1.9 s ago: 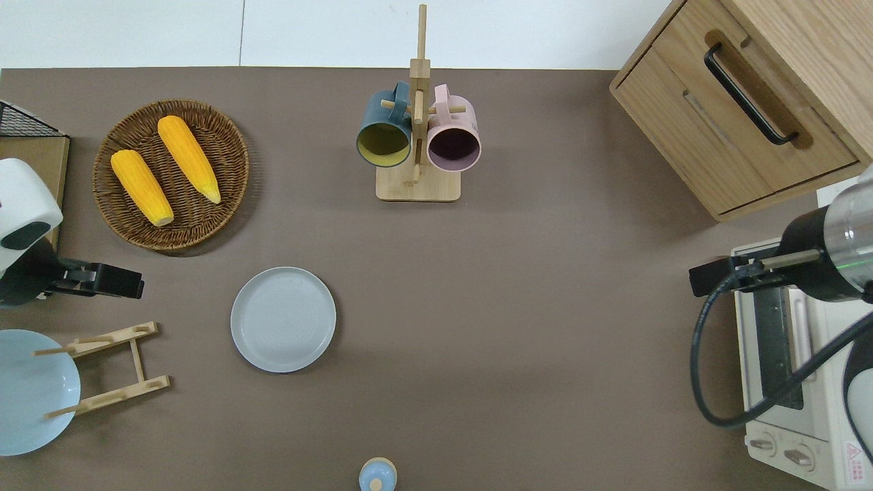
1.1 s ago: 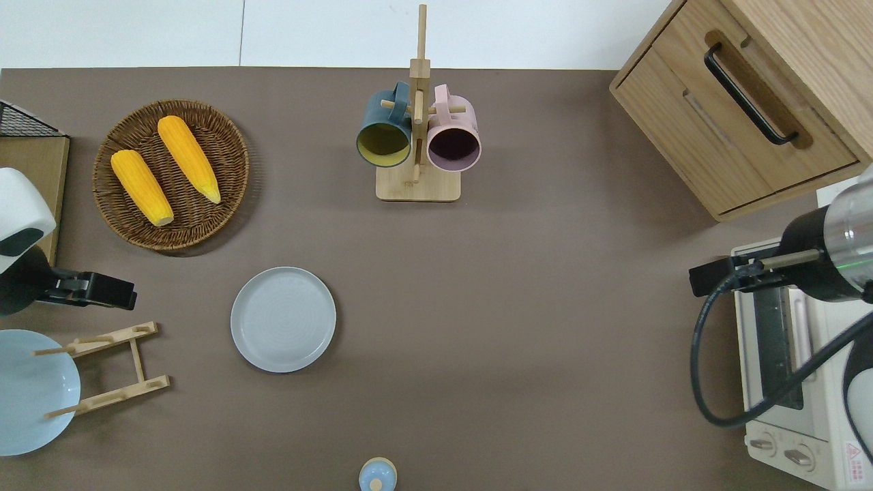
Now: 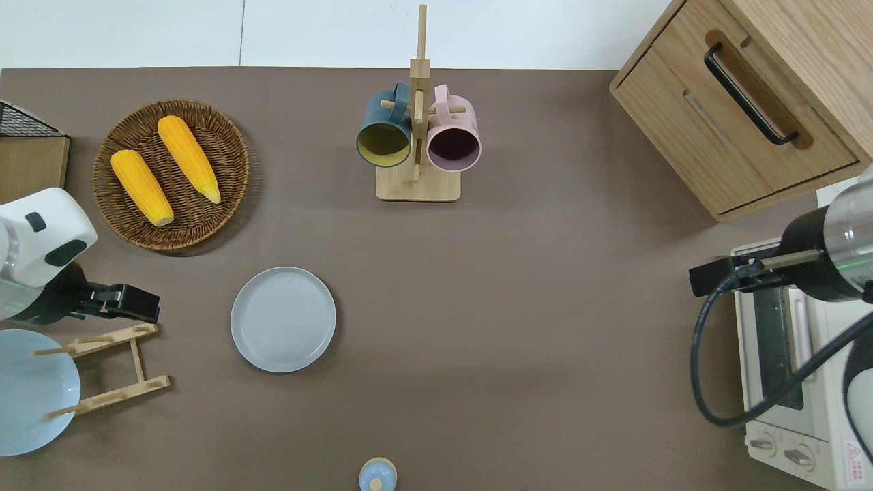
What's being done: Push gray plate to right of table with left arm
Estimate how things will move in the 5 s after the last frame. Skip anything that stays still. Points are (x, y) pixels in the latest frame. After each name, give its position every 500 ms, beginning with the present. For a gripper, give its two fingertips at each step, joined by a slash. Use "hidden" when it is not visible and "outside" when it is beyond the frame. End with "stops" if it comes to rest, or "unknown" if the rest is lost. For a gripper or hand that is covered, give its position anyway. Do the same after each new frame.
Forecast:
gray plate: (284, 319) (284, 319) (284, 319) (284, 319) (284, 319) (284, 319) (284, 319) (284, 319) (288, 321) (297, 326) (307, 330)
robot's left gripper: (154, 318)/(87, 315) (180, 322)/(115, 324) (200, 326)/(139, 334) (217, 332)/(160, 342) (233, 337)/(179, 349) (254, 344)/(203, 356) (263, 347)/(214, 360) (270, 350)/(222, 362) (255, 351)/(244, 354) (254, 351)/(249, 352) (258, 351)/(256, 352)

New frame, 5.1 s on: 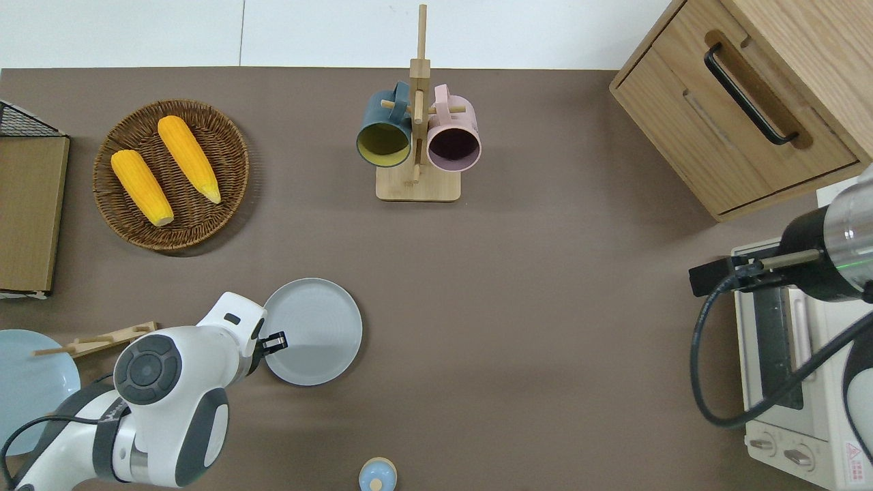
gray plate: (310, 331) (356, 329) (403, 326) (450, 321) (496, 315) (528, 316) (555, 316) stops
robot's left gripper: (265, 352)/(263, 352) (312, 355)/(310, 356) (360, 353)/(358, 354) (408, 348)/(406, 349) (457, 344)/(455, 345) (491, 343)/(489, 344) (514, 344)/(512, 345) (527, 339)/(511, 347) (535, 325)/(494, 348) (507, 304)/(462, 331) (394, 276)/(336, 298)

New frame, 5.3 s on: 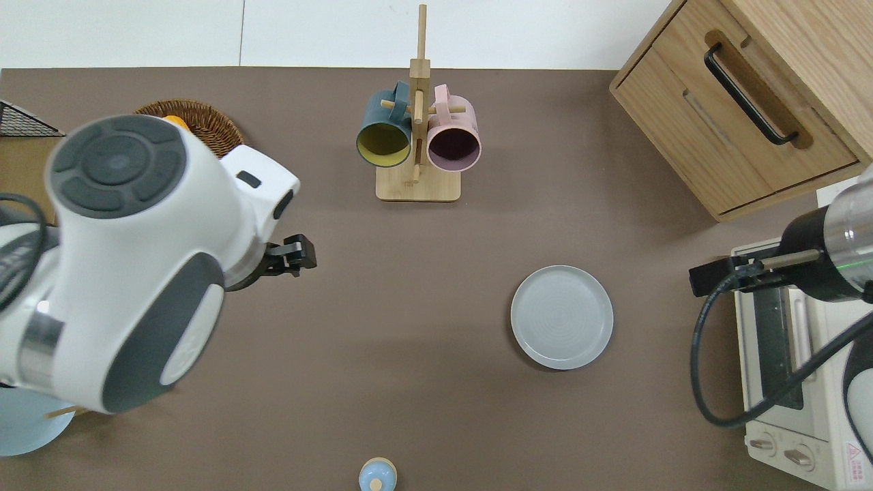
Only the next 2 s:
robot's left gripper: (299, 273)/(230, 288) (167, 271)/(91, 276) (144, 273)/(72, 272) (140, 274)/(68, 275) (130, 288)/(57, 296)

